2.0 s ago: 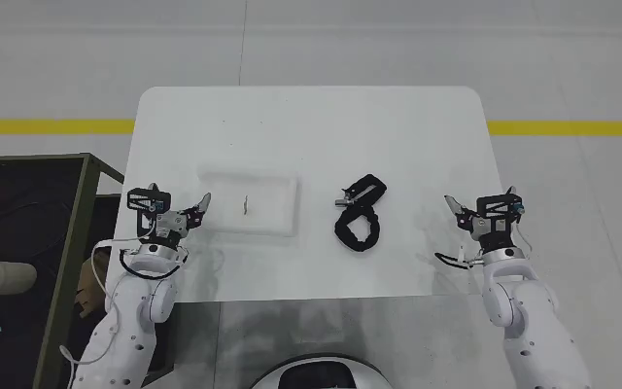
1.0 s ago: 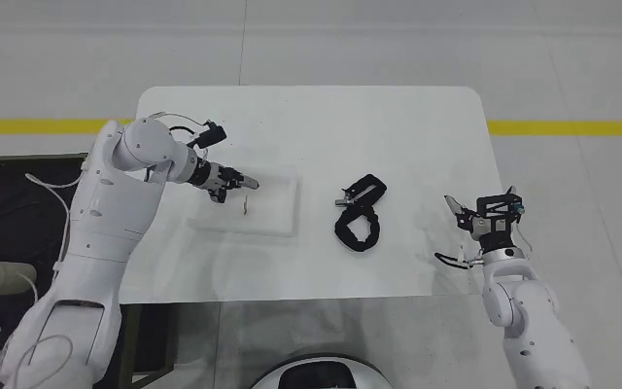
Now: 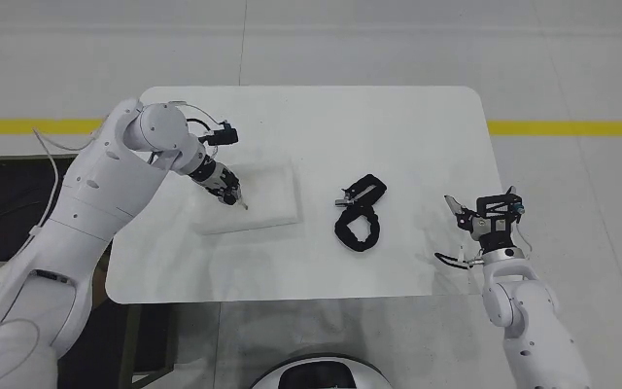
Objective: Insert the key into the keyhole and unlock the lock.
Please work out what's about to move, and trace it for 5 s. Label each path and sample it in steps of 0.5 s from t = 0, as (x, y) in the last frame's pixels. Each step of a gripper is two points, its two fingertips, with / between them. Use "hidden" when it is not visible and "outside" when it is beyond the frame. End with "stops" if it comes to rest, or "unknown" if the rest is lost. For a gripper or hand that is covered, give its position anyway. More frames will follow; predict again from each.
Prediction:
small metal key: (242, 202) (233, 179) (224, 156) (218, 150) stops
white foam block: (245, 197) (240, 206) (234, 214) (231, 219) stops
robot's left gripper: (239, 197)/(240, 197) (225, 203)/(226, 203) (217, 173)/(218, 173) (207, 157)/(207, 157) stops
robot's right gripper: (444, 198)/(509, 189) (444, 198)/(509, 189) (444, 198)/(509, 189) (405, 206)/(461, 185) (340, 242)/(373, 195) (352, 206)/(366, 187) (361, 212)/(376, 195) (363, 209)/(363, 208) (366, 193)/(367, 193) stops

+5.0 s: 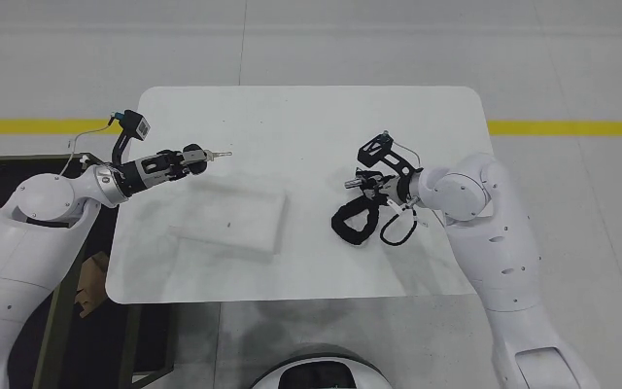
small metal key: (218, 155) (228, 165) (248, 177) (268, 188) (281, 195) (285, 195) (287, 197) (289, 198) (292, 201) stops
black fabric-covered chain lock: (359, 206) (342, 208) (335, 214) (329, 221) (325, 225) stops
robot's left gripper: (207, 154)/(207, 154) (218, 166)/(217, 165) (229, 179)/(229, 179) (266, 193)/(265, 193) (273, 194)/(273, 193) (274, 193)/(274, 193) (275, 195)/(275, 194) (278, 197)/(278, 197) (281, 201)/(281, 201) (283, 206)/(283, 206) (284, 199)/(284, 199)
robot's right gripper: (366, 193)/(367, 193) (346, 194)/(347, 193) (331, 202)/(331, 202) (328, 205)/(328, 205) (327, 208)/(327, 208) (326, 210)/(326, 210) (324, 210)/(324, 210) (322, 212)/(322, 211) (321, 215)/(321, 215) (321, 216)/(321, 216) (327, 214)/(328, 214)

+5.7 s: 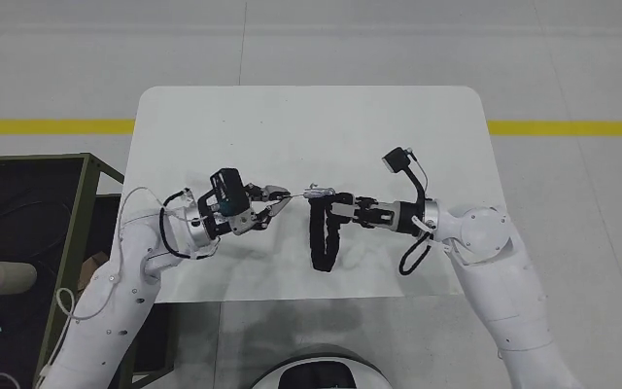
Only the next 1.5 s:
small metal key: (296, 195) (311, 189) (326, 182) (334, 178)
black fabric-covered chain lock: (326, 225) (330, 223) (335, 221) (337, 220)
robot's left gripper: (290, 193)/(290, 194) (281, 180)/(287, 192) (254, 189)/(233, 171) (256, 192)/(234, 173)
robot's right gripper: (330, 209)/(330, 208) (339, 197)/(340, 197) (360, 186)/(364, 186) (353, 184)/(390, 177)

